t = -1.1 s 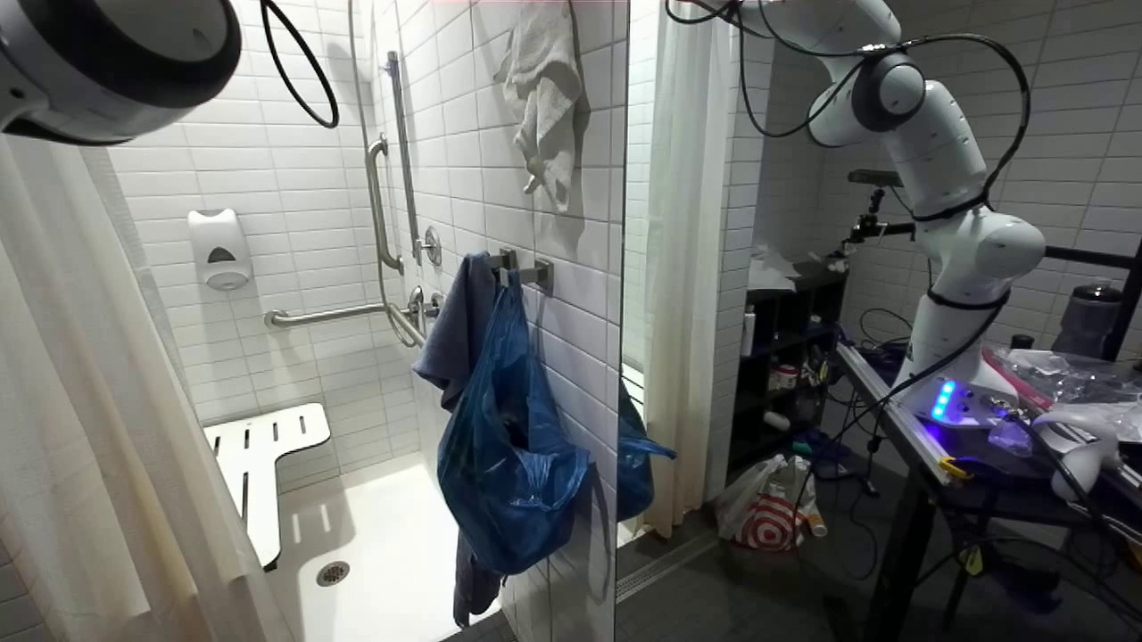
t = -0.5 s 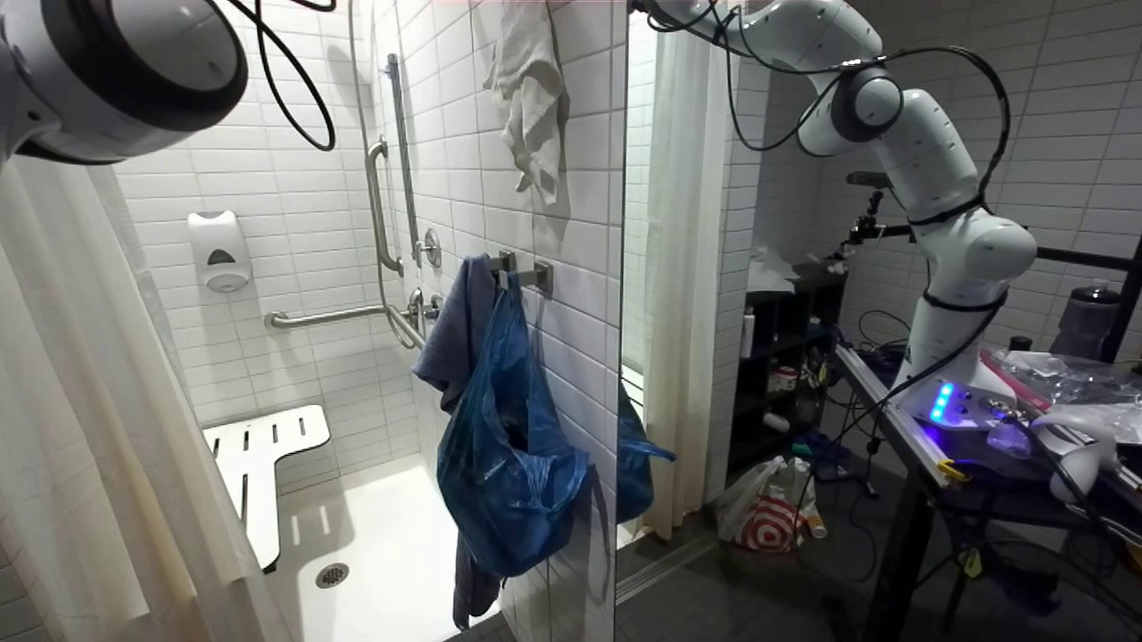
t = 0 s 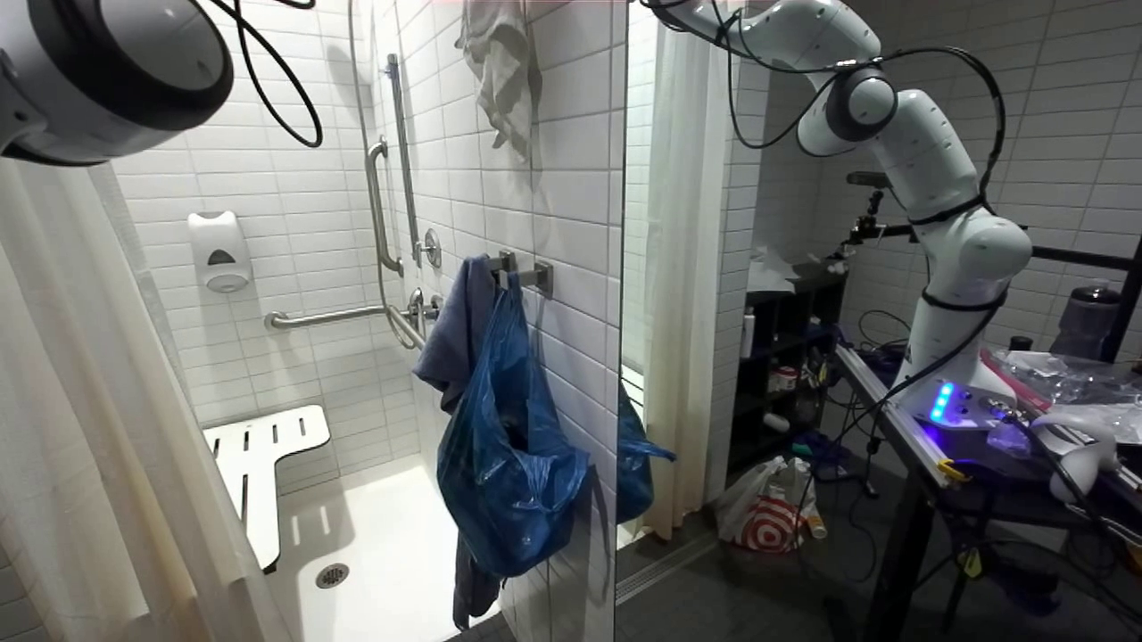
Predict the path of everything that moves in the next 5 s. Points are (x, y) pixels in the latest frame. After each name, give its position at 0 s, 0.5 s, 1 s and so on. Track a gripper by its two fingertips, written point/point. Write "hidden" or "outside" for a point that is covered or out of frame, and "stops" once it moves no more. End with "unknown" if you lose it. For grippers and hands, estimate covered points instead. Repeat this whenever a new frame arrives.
white cloth: (500, 45) (500, 38) (500, 36) (501, 40) (501, 47) (500, 55) (499, 66) (488, 78) (478, 91) (478, 154) (489, 297)
gripper: outside outside outside outside outside outside outside outside outside outside (473, 4)/(464, 6)

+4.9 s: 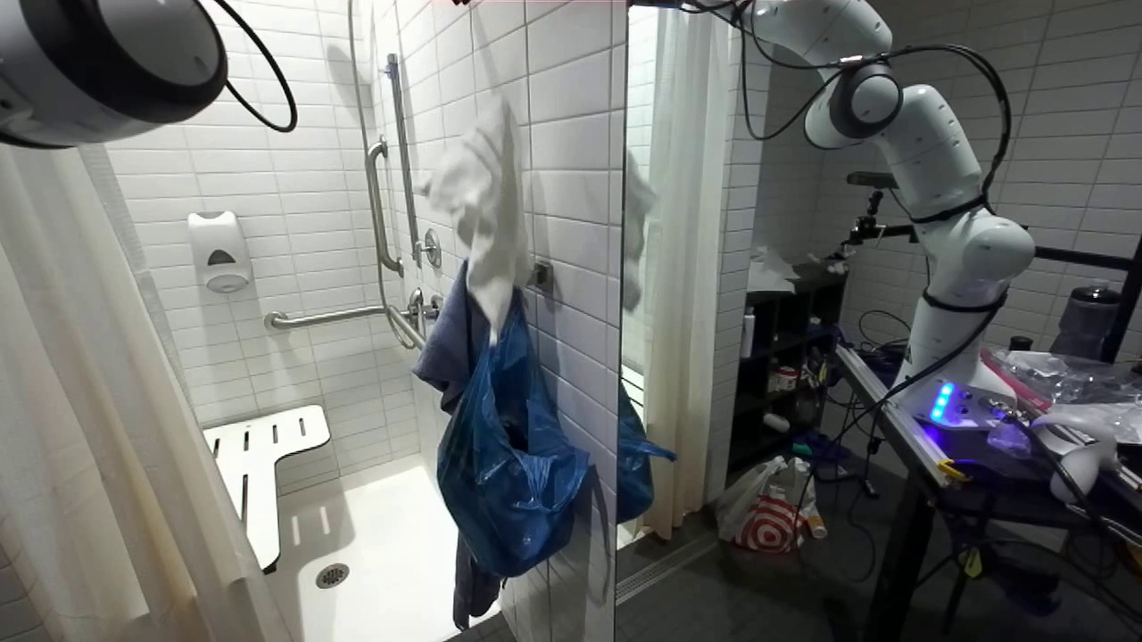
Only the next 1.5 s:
white cloth: (480, 207) (501, 433) hidden hidden

